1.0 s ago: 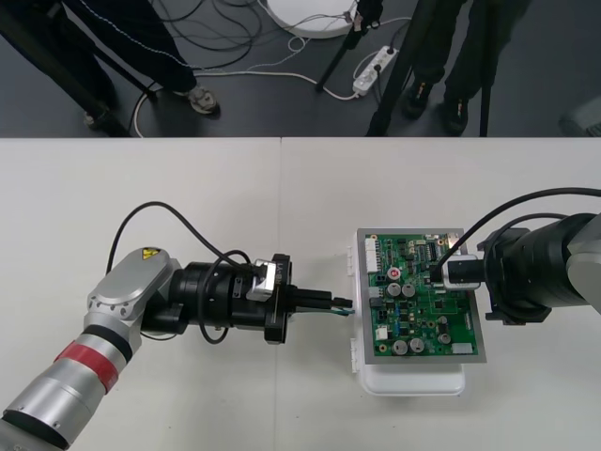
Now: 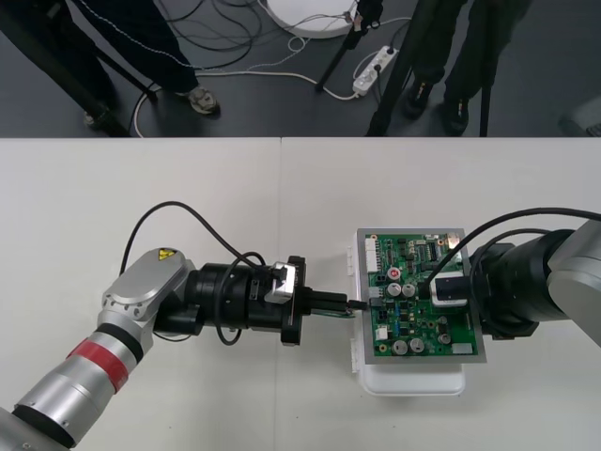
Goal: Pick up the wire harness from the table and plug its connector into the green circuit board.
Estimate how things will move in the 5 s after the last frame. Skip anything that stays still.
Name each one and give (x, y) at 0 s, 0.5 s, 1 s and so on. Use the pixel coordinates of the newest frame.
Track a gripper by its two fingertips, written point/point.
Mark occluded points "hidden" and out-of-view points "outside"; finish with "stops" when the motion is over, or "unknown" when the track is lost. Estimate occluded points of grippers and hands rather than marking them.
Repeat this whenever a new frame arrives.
robot's left gripper: (340, 311)/(340, 309) (343, 309)/(343, 307) (345, 307)/(345, 305) (346, 307)/(346, 305) (349, 310)/(349, 308) (352, 310)/(352, 308) (352, 314)/(352, 303) (336, 330)/(335, 268) (296, 319)/(296, 260) (244, 329)/(247, 266) (180, 315)/(188, 251)
robot's right gripper: (479, 321)/(470, 262) (480, 324)/(470, 265) (479, 325)/(469, 266) (478, 328)/(468, 269) (478, 329)/(468, 270) (478, 329)/(468, 270) (478, 329)/(468, 270) (478, 329)/(468, 270) (503, 341)/(493, 280) (546, 339)/(534, 273) (567, 344)/(553, 269)

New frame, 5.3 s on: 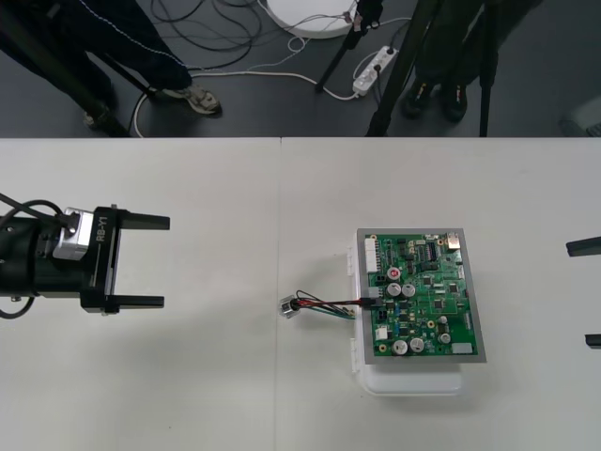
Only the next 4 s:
robot's left gripper: (159, 302)/(166, 233) (119, 305)/(131, 231) (88, 305)/(109, 225) (70, 304)/(96, 224) stops
robot's right gripper: (581, 330)/(566, 252) (590, 304)/(582, 220) (589, 309)/(581, 220) (596, 326)/(582, 236) outside/(584, 240) outside/(590, 236) stops

